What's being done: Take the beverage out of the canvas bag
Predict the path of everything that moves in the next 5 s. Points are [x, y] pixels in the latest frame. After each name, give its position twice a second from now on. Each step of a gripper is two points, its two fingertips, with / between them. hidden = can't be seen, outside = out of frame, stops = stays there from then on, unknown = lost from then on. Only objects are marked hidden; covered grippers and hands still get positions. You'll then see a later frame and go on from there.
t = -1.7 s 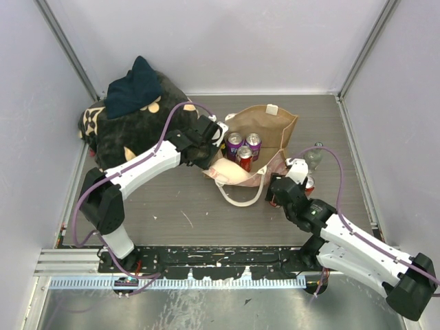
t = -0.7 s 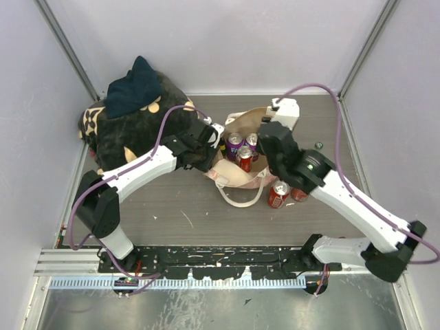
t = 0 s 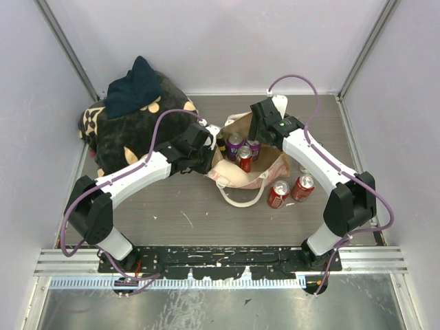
purple soda can: [252, 148] [253, 148] [253, 148] [253, 148] [255, 143] [255, 137] [253, 172] [251, 207] stops
robot's right gripper: [255, 137]/[275, 140] [247, 141]/[269, 145] [245, 140]/[266, 144] [246, 142]/[262, 145] [248, 141]/[265, 143] [244, 124]/[264, 123] [230, 173]/[250, 164] [239, 209]/[257, 200] [239, 201]/[257, 196] [231, 178]/[257, 171] [236, 144]/[256, 142]

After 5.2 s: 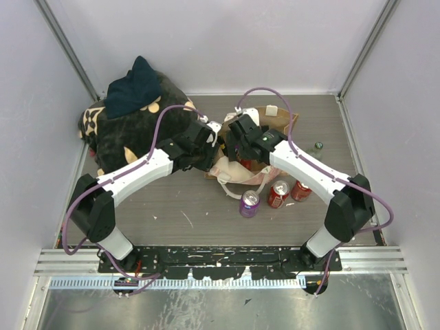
tan canvas bag: [252, 146] [252, 145] [251, 144] [251, 143] [250, 142] [250, 142] [250, 142] [249, 142] [249, 142] [248, 142] [247, 138]
red cola can: [244, 159] [244, 159] [245, 158] hidden hidden hidden [222, 208] [219, 206] stops
green glass bottle: [223, 148] [223, 148] [222, 146] hidden hidden hidden [218, 140] [218, 140] hidden [218, 140] [217, 137]
robot's left gripper: [202, 161]/[211, 165] [202, 161]/[211, 165] [201, 160]/[211, 164] [201, 160]/[211, 164] [199, 157]/[210, 162] [189, 150]/[200, 154] [191, 150]/[202, 154] stops
robot's right gripper: [235, 155]/[259, 151] [235, 157]/[257, 155] [236, 156]/[252, 155] [234, 134]/[252, 132] [212, 148]/[231, 139] [211, 193]/[227, 179] [212, 207]/[225, 194] [207, 209]/[225, 192] [204, 158]/[222, 149] [228, 140]/[245, 138] [224, 138]/[243, 136]

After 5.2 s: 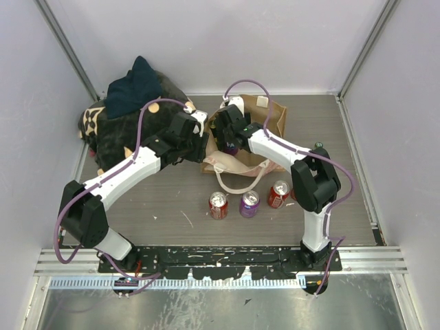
tan canvas bag: [246, 136] [244, 133] [244, 133] [245, 134] [246, 132] [246, 131] [246, 129] stops
purple soda can: [232, 142] [232, 141] [240, 131] [259, 110] hidden hidden hidden [283, 164] [284, 169] stops
robot's left gripper: [193, 152]/[205, 155] [194, 150]/[206, 154] [195, 151]/[207, 155] [196, 150]/[208, 154] [196, 144]/[208, 148] [192, 139]/[204, 143] [193, 141]/[205, 145] [196, 142]/[208, 146] [198, 143]/[210, 146] [198, 143]/[210, 146] [201, 145]/[213, 147]
robot's right gripper: [223, 136]/[242, 134] [222, 135]/[238, 134] [225, 136]/[242, 133] [251, 99]/[273, 98] [286, 131]/[309, 134] [281, 148]/[302, 151] [282, 154]/[300, 157] [277, 153]/[295, 156] [278, 160]/[297, 163] [271, 134]/[290, 135] [240, 114]/[249, 113]

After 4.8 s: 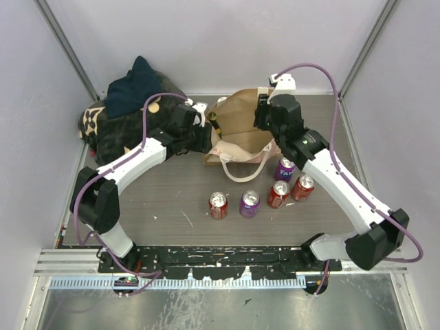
tan canvas bag: [246, 126] [246, 126] [246, 126] [245, 125] [245, 123] [244, 119] [242, 113] stops
green glass bottle: [217, 130] [218, 130] [218, 129] [218, 128] [221, 126] [224, 118] [229, 118] [235, 139] [241, 159] [243, 167] [245, 170]
robot's left gripper: [200, 144]/[212, 147] [202, 144]/[214, 146] [202, 144]/[214, 146] [202, 144]/[214, 146] [203, 145]/[214, 146] [203, 139]/[214, 140] [204, 133]/[215, 133] [204, 127]/[215, 127] [204, 130]/[215, 129] [203, 133]/[214, 132] [200, 133]/[215, 132]
robot's right gripper: [256, 112]/[266, 111] [222, 125]/[233, 123] [208, 120]/[222, 117] [206, 119]/[217, 116] [209, 116]/[215, 114] [215, 103]/[222, 100] [223, 88]/[231, 85] [235, 108]/[244, 105] [233, 140]/[241, 137] [238, 156]/[245, 153] [242, 153]/[249, 151]

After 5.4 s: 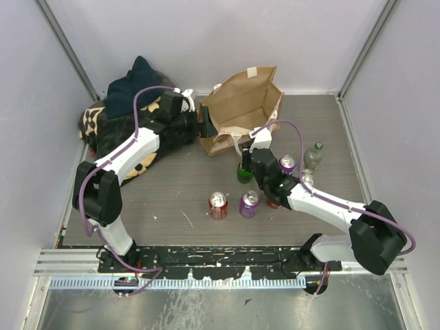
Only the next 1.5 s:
robot's left gripper: [198, 133]/[217, 132] [195, 134]/[214, 133] [181, 129]/[201, 131] [147, 139]/[170, 137]
robot's right gripper: [244, 152]/[252, 151] [241, 152]/[266, 149] [303, 123]/[328, 132] [361, 139]/[376, 161]

